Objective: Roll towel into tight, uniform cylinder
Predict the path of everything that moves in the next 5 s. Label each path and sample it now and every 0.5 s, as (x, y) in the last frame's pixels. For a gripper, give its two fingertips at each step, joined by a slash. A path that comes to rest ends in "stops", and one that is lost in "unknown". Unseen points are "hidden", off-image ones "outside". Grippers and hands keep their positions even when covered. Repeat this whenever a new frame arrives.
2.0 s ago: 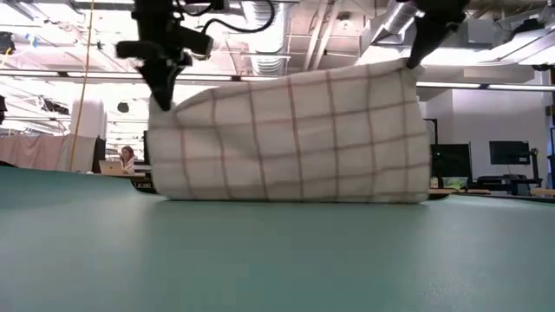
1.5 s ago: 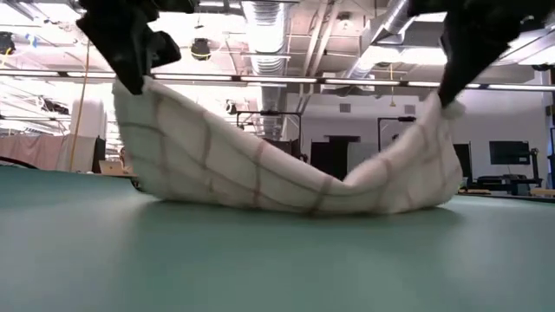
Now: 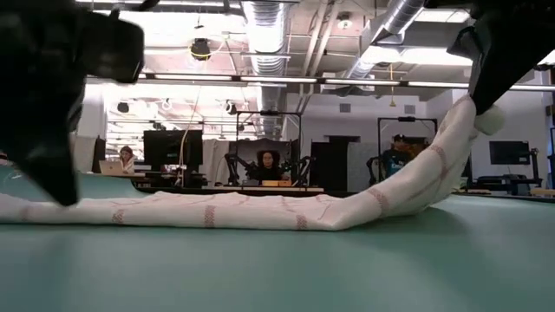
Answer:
white towel with red checks: (243, 203) (233, 190) (223, 177) (212, 165) (205, 170) (199, 174) (196, 172) (184, 177) (186, 184) (186, 184) (176, 179)
robot's left gripper: (100, 198)/(100, 198) (84, 221)/(84, 221) (112, 186)/(112, 186) (85, 192)/(85, 192) (77, 128)/(77, 128) (188, 129)/(188, 129) (233, 159)/(233, 159) (225, 184)/(225, 184) (155, 48)/(155, 48) (42, 167)/(42, 167) (68, 213)/(68, 213)
robot's right gripper: (475, 108)/(474, 108) (447, 76)/(447, 76) (340, 73)/(340, 73) (199, 40)/(199, 40) (187, 72)/(187, 72) (214, 71)/(214, 71) (190, 43)/(190, 43) (135, 42)/(135, 42) (147, 56)/(147, 56) (156, 69)/(156, 69) (127, 39)/(127, 39)

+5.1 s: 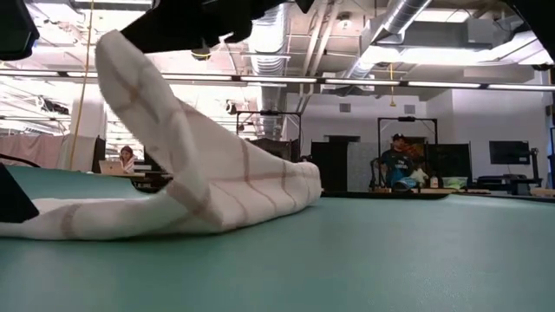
white towel with red checks: (173, 177) (158, 179) (147, 177) (135, 190) (123, 203) (126, 208) (128, 212) (141, 215) (149, 217) (149, 217) (213, 218)
robot's left gripper: (68, 214)/(68, 214) (64, 217)/(64, 217) (66, 217)/(66, 217) (66, 218)/(66, 218) (65, 222)/(65, 222) (65, 222)/(65, 222) (96, 180)/(96, 180) (202, 135)/(202, 135) (140, 2)/(140, 2) (90, 137)/(90, 137) (114, 250)/(114, 250)
robot's right gripper: (119, 39)/(119, 39) (62, 49)/(62, 49) (41, 30)/(41, 30) (34, 54)/(34, 54) (10, 91)/(10, 90) (1, 78)/(5, 69) (134, 3)/(135, 2) outside outside outside outside

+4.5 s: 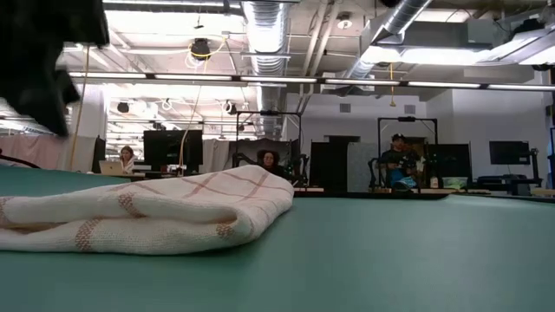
white towel with red checks: (149, 217) (213, 218) (277, 219) (316, 220) stops
robot's left gripper: (90, 137)/(90, 137) (114, 250)/(114, 250) (309, 106)/(309, 106) (191, 107)/(191, 107) (185, 154)/(185, 154) (232, 151)/(232, 151) (252, 176)/(252, 176) (255, 203)/(255, 203) (251, 216)/(251, 216) stops
robot's right gripper: outside outside outside (341, 64)/(328, 83) (316, 137)/(304, 138) (324, 175)/(310, 166) (335, 172)/(315, 164) (332, 171)/(313, 163) (331, 239)/(314, 215) (330, 223)/(316, 210) (312, 201)/(299, 195)

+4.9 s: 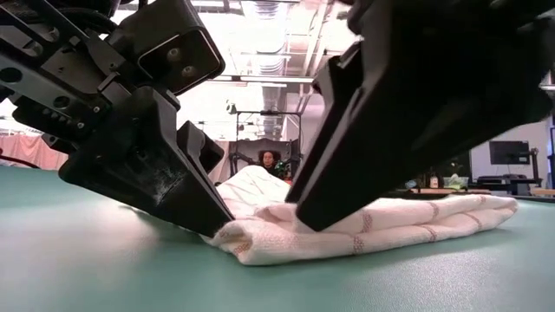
white towel with red checks: (316, 220) (315, 213) (314, 206) (309, 198) (313, 211) (311, 201) (329, 192) (339, 195) (324, 206) (313, 208) (324, 202)
robot's left gripper: (254, 219)/(254, 219) (253, 221)/(253, 221) (261, 220)/(261, 220) (262, 219)/(262, 219) (259, 222)/(259, 222) (254, 228)/(254, 228) (249, 235)/(249, 235) (248, 237)/(248, 237) (245, 242)/(245, 242) (250, 237)/(250, 237) (248, 238)/(248, 238)
robot's right gripper: (315, 198)/(300, 192) (319, 215)/(308, 207) (301, 179)/(300, 178) (268, 107)/(267, 107) (304, 182)/(304, 182) (296, 84)/(296, 85) (306, 161)/(306, 161) (362, 88)/(362, 88) (322, 165)/(322, 165) (282, 156)/(282, 156) (343, 178)/(342, 177)

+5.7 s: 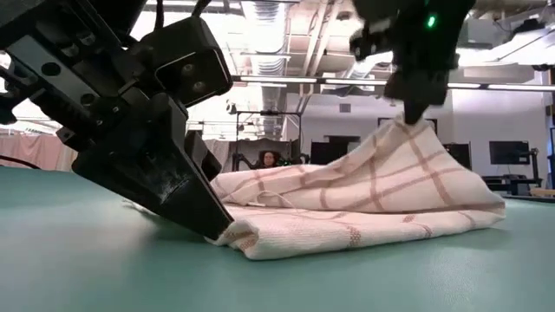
white towel with red checks: (340, 203) (336, 205) (328, 208) (319, 211) (313, 215) (312, 218) (310, 220) (310, 220) (310, 220) (317, 221) (326, 223)
robot's left gripper: (215, 268)/(215, 268) (215, 269)/(215, 269) (229, 259)/(229, 259) (232, 256)/(232, 256) (231, 257)/(231, 257) (228, 254)/(228, 254) (214, 217)/(214, 217) (290, 131)/(290, 131) (288, 179)/(288, 179) (281, 196)/(281, 196) (287, 263)/(287, 263)
robot's right gripper: (411, 121)/(412, 121) (362, 113)/(362, 113) (313, 120)/(313, 120) (300, 140)/(300, 141) (296, 159)/(296, 159) (306, 206)/(306, 206) (318, 251)/(314, 244) (316, 253)/(312, 246) (314, 253)/(310, 246) (308, 252)/(304, 244) (329, 242)/(322, 234)

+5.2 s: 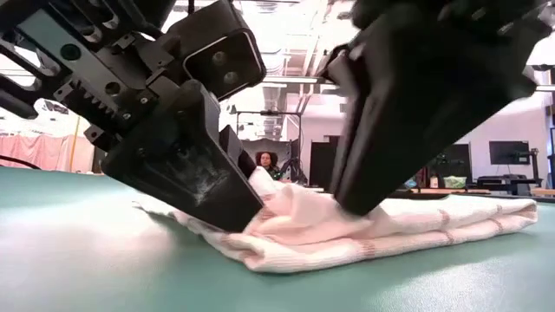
white towel with red checks: (330, 224) (330, 225) (313, 225) (306, 225) stops
robot's left gripper: (254, 287)/(254, 287) (245, 296)/(245, 296) (224, 280)/(224, 280) (232, 272)/(232, 272) (234, 271)/(234, 271) stops
robot's right gripper: (366, 198)/(354, 194) (496, 141)/(471, 134) outside/(519, 112) (501, 176)/(463, 161) (492, 195)/(455, 178) (475, 193)/(441, 177) (493, 196)/(453, 181) (488, 216)/(464, 205) (489, 217)/(485, 215) (492, 219)/(484, 215) (508, 223)/(484, 212)

